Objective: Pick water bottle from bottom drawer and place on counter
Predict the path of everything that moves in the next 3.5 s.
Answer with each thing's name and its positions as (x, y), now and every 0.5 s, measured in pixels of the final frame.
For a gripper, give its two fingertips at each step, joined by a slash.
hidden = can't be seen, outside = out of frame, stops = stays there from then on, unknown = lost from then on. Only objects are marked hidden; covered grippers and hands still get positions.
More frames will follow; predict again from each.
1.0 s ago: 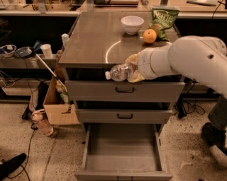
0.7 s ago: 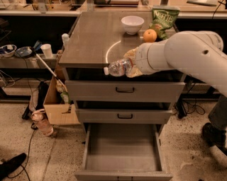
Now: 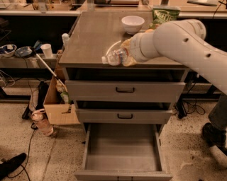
clear plastic water bottle: (121, 56) (119, 49) (119, 45) (118, 43) (118, 43) (119, 40) (119, 37) (120, 34)
robot gripper: (122, 46)/(124, 64) (121, 40)/(124, 57) (120, 36)/(124, 52) (119, 35)/(123, 51) (119, 35)/(123, 51) (121, 22)/(126, 49) (124, 10)/(130, 48) (125, 1)/(132, 48)

